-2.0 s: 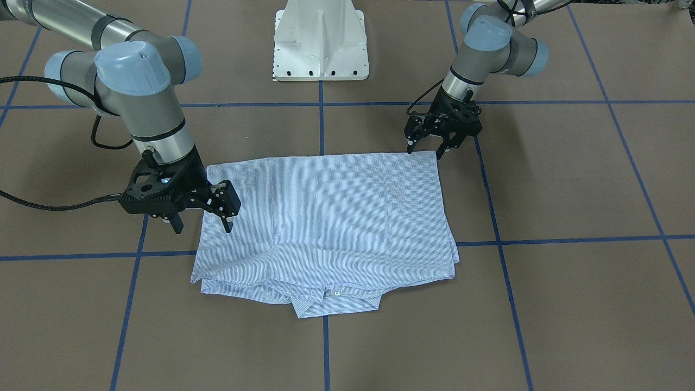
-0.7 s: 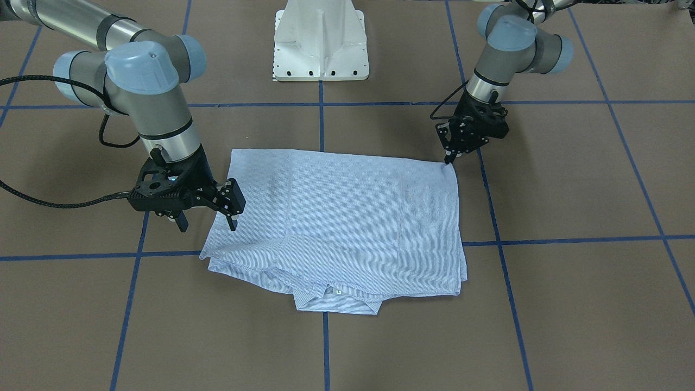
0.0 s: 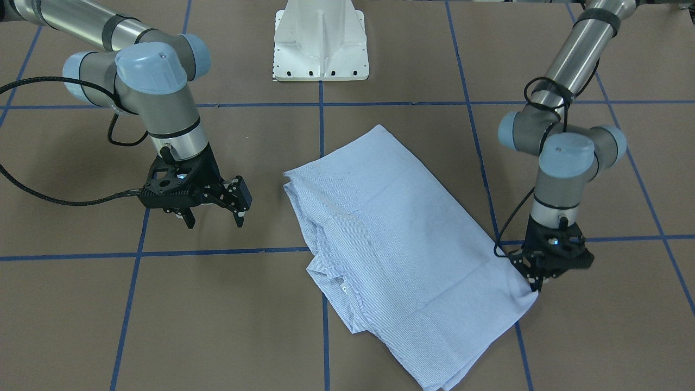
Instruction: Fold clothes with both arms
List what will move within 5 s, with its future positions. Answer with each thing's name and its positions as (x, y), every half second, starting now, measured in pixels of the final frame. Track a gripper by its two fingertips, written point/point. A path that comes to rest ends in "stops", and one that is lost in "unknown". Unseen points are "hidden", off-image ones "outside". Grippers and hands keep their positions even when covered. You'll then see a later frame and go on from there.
light blue striped shirt: (404, 255) (410, 267) (413, 272) (413, 272) (413, 272) (413, 272) (413, 272) (406, 265) (391, 250) (377, 236) (372, 230)
robot's left gripper: (533, 284)/(533, 284) (532, 345)/(531, 345) (548, 315)/(508, 307) (554, 305)/(507, 296) (553, 304)/(507, 294) (554, 303)/(507, 294) (554, 303)/(508, 294) (554, 303)/(508, 294) (553, 302)/(506, 293) (518, 262)/(476, 252) (433, 153)/(403, 141)
robot's right gripper: (240, 225)/(195, 226) (251, 220)/(208, 221) (303, 195)/(264, 192) (331, 169)/(298, 161) (336, 166)/(306, 158) (333, 177)/(311, 171) (333, 178)/(311, 173) (326, 176)/(325, 176) (321, 171)/(320, 171) (297, 131)/(297, 131) (292, 112)/(291, 112)

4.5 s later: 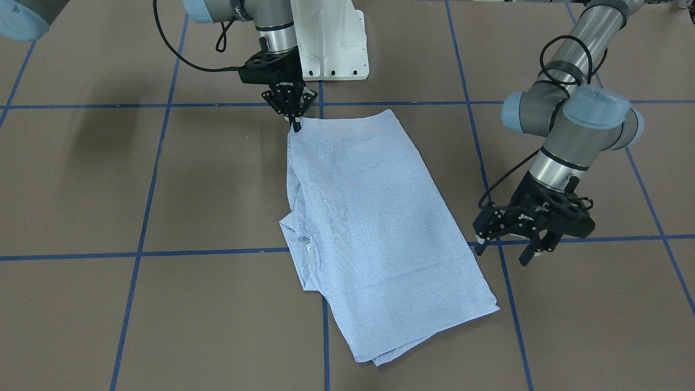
light blue striped shirt: (377, 236) (372, 230) (366, 225) (363, 220) (363, 220) (363, 220) (359, 212) (345, 185) (336, 154) (337, 164) (341, 183)
robot's left gripper: (519, 264)/(477, 253) (434, 155)/(404, 143) (408, 102)/(385, 98) (389, 98)/(378, 101) (383, 103)/(374, 107) (382, 103)/(374, 106) (378, 104)/(378, 104) (368, 66)/(367, 66) (370, 35)/(370, 35) (383, 108)/(382, 108) (408, 173)/(407, 173)
robot's right gripper: (297, 131)/(297, 131) (292, 113)/(292, 113) (289, 113)/(289, 113) (289, 114)/(288, 114) (289, 114)/(288, 114) (289, 114)/(288, 114) (289, 113)/(288, 113) (275, 84)/(275, 84) (269, 51)/(268, 51) (284, 109)/(283, 109) (297, 166)/(296, 166)

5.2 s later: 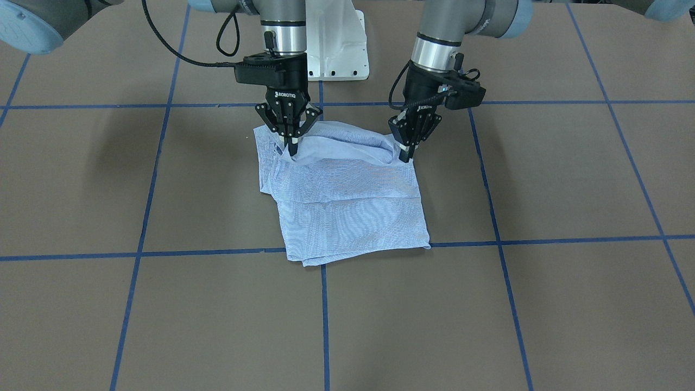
light blue striped shirt: (342, 189) (349, 216) (356, 240) stops
robot's left gripper: (414, 192)/(413, 192) (427, 231)/(426, 231) (435, 271)/(425, 273) (464, 271)/(423, 273) (516, 244)/(472, 234) (612, 234)/(562, 218) outside outside outside outside outside
robot's right gripper: (308, 188)/(307, 187) (313, 232)/(312, 232) (306, 251)/(292, 247) (314, 252)/(273, 244) (309, 225)/(264, 220) (277, 174)/(231, 171) (168, 161)/(114, 164) (9, 151)/outside outside outside outside

